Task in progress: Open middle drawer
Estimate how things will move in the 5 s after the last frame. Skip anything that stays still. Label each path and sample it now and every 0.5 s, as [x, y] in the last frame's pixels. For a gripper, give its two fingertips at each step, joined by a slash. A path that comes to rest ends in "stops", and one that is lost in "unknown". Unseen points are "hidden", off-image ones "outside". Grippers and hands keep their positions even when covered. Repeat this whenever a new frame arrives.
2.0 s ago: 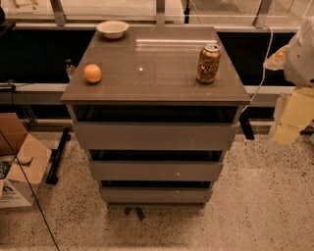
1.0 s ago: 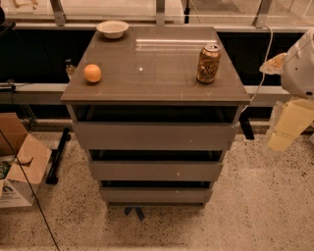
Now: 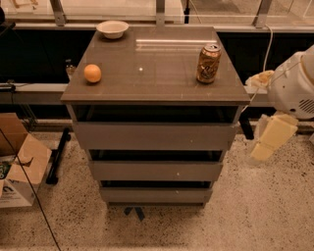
robot gripper: [246, 83]/[254, 163] [227, 104]/[235, 179] [214, 119]/[222, 191] [211, 122]/[212, 191] [208, 124]/[203, 191] [206, 127]/[195, 191] [206, 131]/[191, 189] [207, 134]/[191, 191] [207, 140]/[189, 196] [207, 146]/[188, 197] [206, 152]/[185, 197]

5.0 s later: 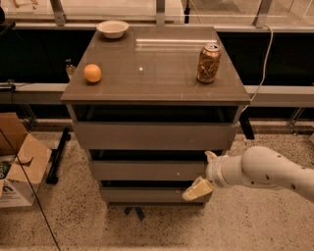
robot gripper: [206, 152]/[185, 197] [204, 154]/[183, 197] [202, 156]/[181, 197] [200, 157]/[179, 195] [197, 155]/[177, 191] [195, 154]/[176, 187] [194, 154]/[177, 182] [191, 159]/[181, 175] [189, 162]/[183, 174] [187, 162]/[181, 176] [190, 160]/[180, 186]

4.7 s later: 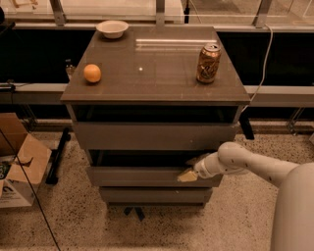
gray drawer: [155, 171] [155, 171] [155, 172] [155, 173] [155, 176] [155, 179] [155, 180] [155, 181] [155, 183] [155, 185] [155, 189]
robot gripper: [186, 162]/[179, 179] [192, 159]/[180, 190] [193, 161]/[183, 190] [192, 166]/[187, 185] [191, 173]/[188, 188] [190, 180]/[188, 193] [191, 183]/[188, 197] [195, 183]/[190, 214] [197, 185]/[193, 228] [197, 189]/[195, 232] [196, 199]/[193, 228]

